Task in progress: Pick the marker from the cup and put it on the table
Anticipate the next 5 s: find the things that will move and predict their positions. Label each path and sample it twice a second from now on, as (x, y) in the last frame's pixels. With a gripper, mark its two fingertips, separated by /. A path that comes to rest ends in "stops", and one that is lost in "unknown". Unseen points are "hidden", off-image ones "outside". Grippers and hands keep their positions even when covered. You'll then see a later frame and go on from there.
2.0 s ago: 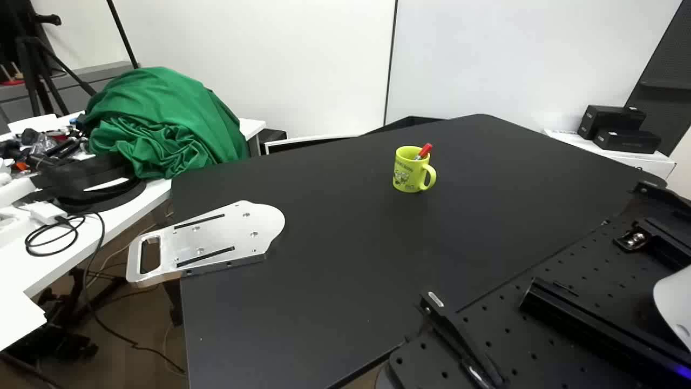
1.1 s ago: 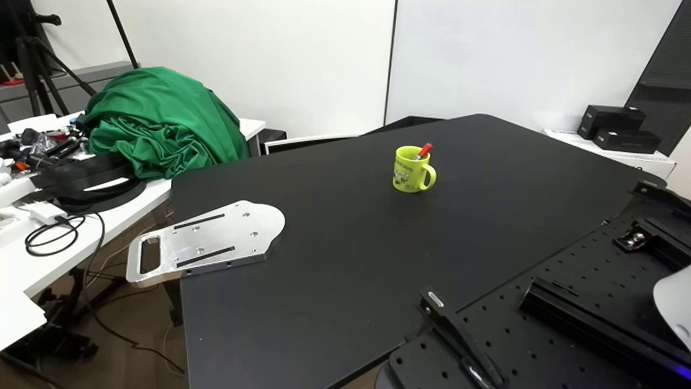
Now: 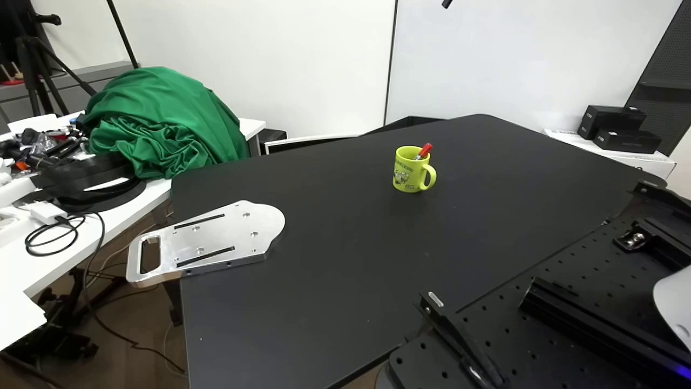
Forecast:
gripper: (443, 7)/outside (438, 69)/(409, 53) (449, 108)/(420, 94) (448, 123)/(418, 107) (452, 134)/(421, 117) (456, 142)/(428, 123) (446, 141)/(419, 121) (436, 140)/(410, 120) (432, 142)/(406, 122) stops

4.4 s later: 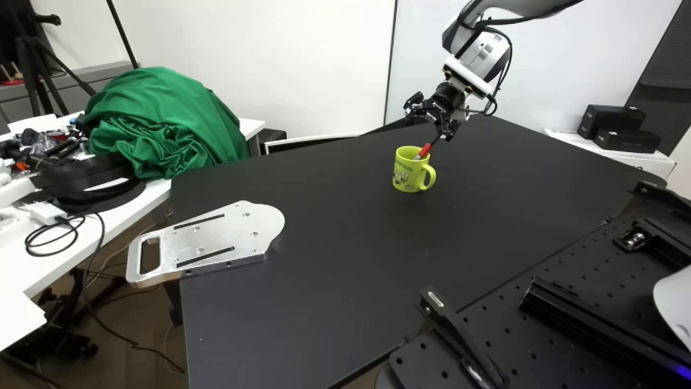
red-capped marker: (416, 164) (416, 164) (416, 164) (416, 164) (416, 164) (415, 164) (415, 163) (415, 163) (415, 163) (415, 146) (424, 107)
gripper: (432, 144)/(405, 124) (435, 146)/(408, 127) (439, 147)/(411, 128) (440, 148)/(412, 129) (437, 150)/(413, 134) (431, 148)/(417, 139) (443, 154)/(415, 138) (437, 158)/(418, 147) (429, 152)/(422, 148) (428, 139)/(421, 135) (440, 93)/(433, 90)

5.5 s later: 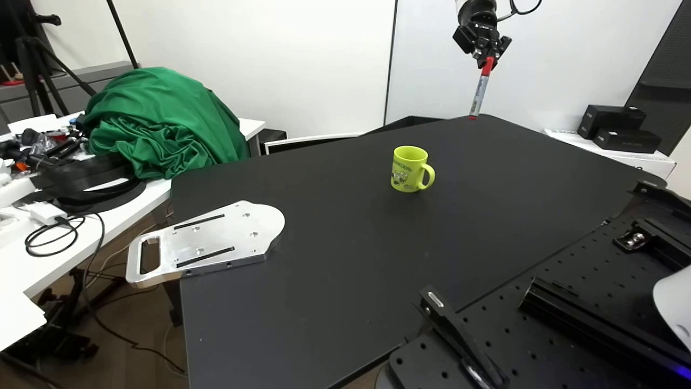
red-capped marker: (482, 89) (479, 102) (463, 109) (462, 126) (464, 138) (464, 138) (450, 133) (443, 138) (436, 141) (431, 143) (429, 144)
gripper: (492, 69)/(484, 68) (489, 86)/(482, 87) (470, 95)/(464, 95) (472, 123)/(466, 123) (476, 129)/(470, 129) (476, 129)/(470, 129) (462, 128)/(456, 127) (455, 133)/(450, 133) (447, 140)/(442, 140) (442, 145)/(436, 144) (438, 146)/(433, 146)

